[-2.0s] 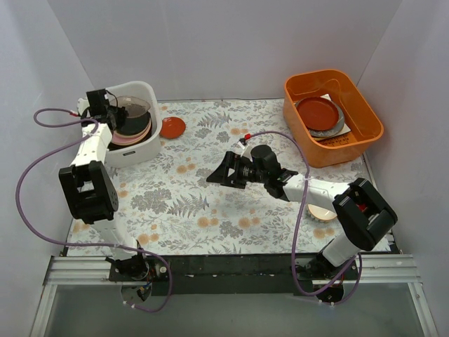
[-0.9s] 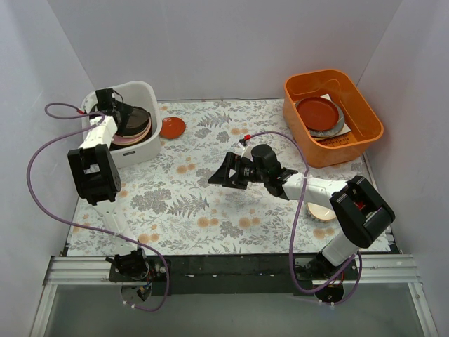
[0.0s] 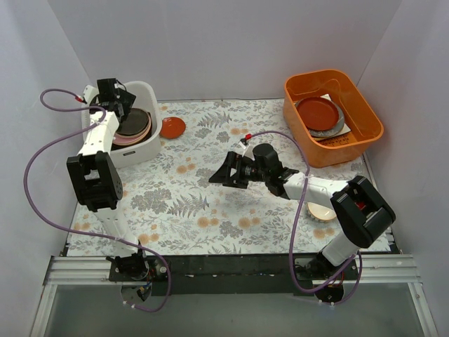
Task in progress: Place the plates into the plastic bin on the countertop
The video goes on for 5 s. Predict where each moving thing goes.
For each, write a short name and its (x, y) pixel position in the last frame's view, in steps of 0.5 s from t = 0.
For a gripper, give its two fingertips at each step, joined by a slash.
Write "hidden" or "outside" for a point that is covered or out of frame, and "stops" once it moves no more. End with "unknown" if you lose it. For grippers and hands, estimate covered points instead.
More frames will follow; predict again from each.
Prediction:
small red plate: (172, 127) (172, 127) hidden (172, 127) (172, 127) (172, 127) (171, 126) (170, 123) (170, 122) (177, 131) (190, 145)
robot's left gripper: (121, 123)/(131, 102) (138, 112)/(154, 93) (175, 96)/(200, 94) (181, 117)/(201, 124) (176, 130)/(196, 135) (175, 128)/(191, 131) (172, 129)/(182, 131) (178, 129)/(179, 130) (178, 130)/(179, 130) (188, 140)/(190, 140) (196, 155)/(197, 156)
robot's right gripper: (210, 179)/(223, 183) (215, 175)/(228, 180) (217, 176)/(230, 181) (220, 177)/(232, 182) (223, 177)/(235, 182) (224, 176)/(236, 181) (225, 176)/(236, 181) (225, 176)/(236, 181) (225, 177)/(236, 182) stops

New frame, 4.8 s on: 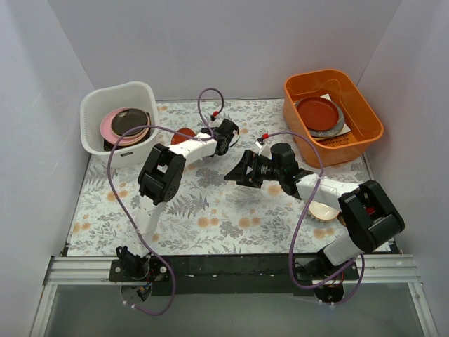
small red plate: (184, 139) (198, 155) (197, 159) (196, 160) (196, 161) (196, 161) (196, 161) (196, 161) (197, 160) (199, 152) (197, 129)
robot's left gripper: (193, 150)/(194, 150) (205, 165)/(206, 166) (201, 166)/(209, 171) (200, 158)/(218, 159) (187, 181)/(202, 170) (182, 191)/(190, 176) (183, 190)/(188, 176) (189, 175)/(192, 166) (192, 172)/(193, 170) (194, 170)/(194, 168) (192, 138)/(193, 136)
robot's right gripper: (225, 177)/(236, 182) (226, 181)/(238, 186) (227, 183)/(239, 189) (227, 183)/(239, 189) (227, 183)/(239, 189) (228, 185)/(239, 190) stops

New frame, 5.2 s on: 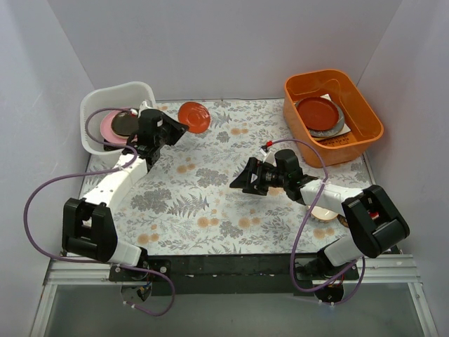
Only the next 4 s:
small red plate: (194, 117) (139, 102) (126, 108) (127, 119) (129, 118) (130, 118) (130, 118) (130, 119) hidden
robot's left gripper: (185, 127)/(186, 126) (135, 114)/(135, 112) (123, 121)/(124, 119) (125, 129)/(125, 127) (127, 128)/(128, 124) (127, 131)/(130, 121) (127, 126)/(132, 108) (146, 102)/(158, 85) (175, 141)/(197, 135)
robot's right gripper: (230, 185)/(242, 190) (231, 185)/(243, 190) (231, 185)/(243, 190) (231, 185)/(243, 190) (231, 185)/(243, 190) (231, 185)/(243, 190) (231, 185)/(243, 190) (234, 182)/(249, 185) (251, 180)/(270, 181)

